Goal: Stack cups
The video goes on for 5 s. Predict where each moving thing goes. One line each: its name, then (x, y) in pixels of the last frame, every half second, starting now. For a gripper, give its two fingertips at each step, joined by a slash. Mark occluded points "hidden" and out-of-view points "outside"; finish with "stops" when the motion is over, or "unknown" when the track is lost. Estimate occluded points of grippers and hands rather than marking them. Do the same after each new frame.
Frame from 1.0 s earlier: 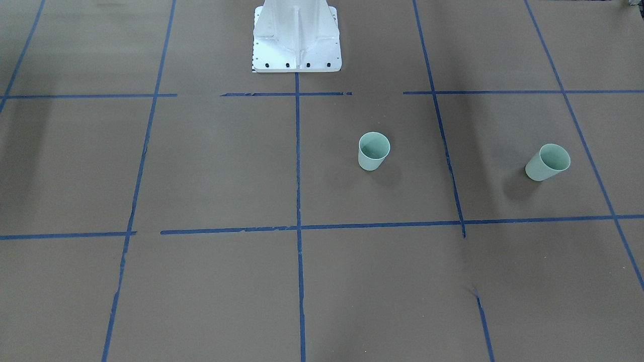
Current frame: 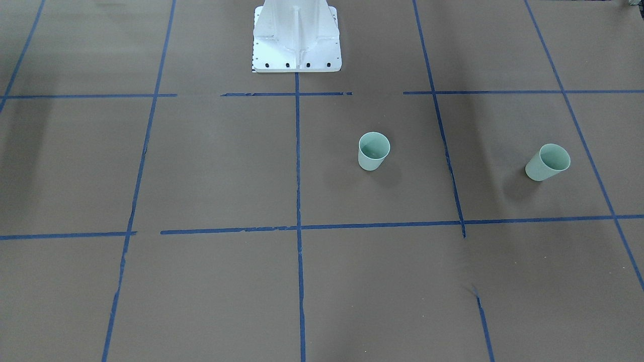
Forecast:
mint green cup: (547, 163) (547, 163) (547, 163) (547, 163) (547, 163) (543, 163) (535, 163) (527, 164) (467, 173) (435, 165) (410, 153)
black robot gripper: outside outside outside (582, 163)/(616, 161) (565, 163)/(593, 162) (554, 163)/(574, 163) (549, 162)/(562, 162) (544, 162)/(549, 161) (483, 169)/(488, 168) (451, 161)/(455, 159) (425, 148)/(429, 146)

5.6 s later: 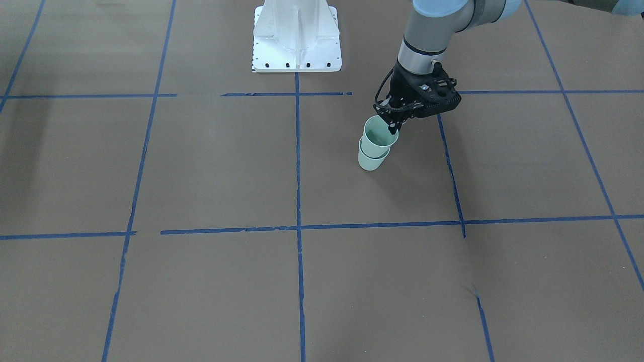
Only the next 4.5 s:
black robot gripper: (392, 132)/(395, 130) (390, 133)/(399, 130) (388, 133)/(402, 130) (412, 134)/(433, 131) (466, 136)/(498, 134) (520, 138)/(562, 137) outside outside outside outside

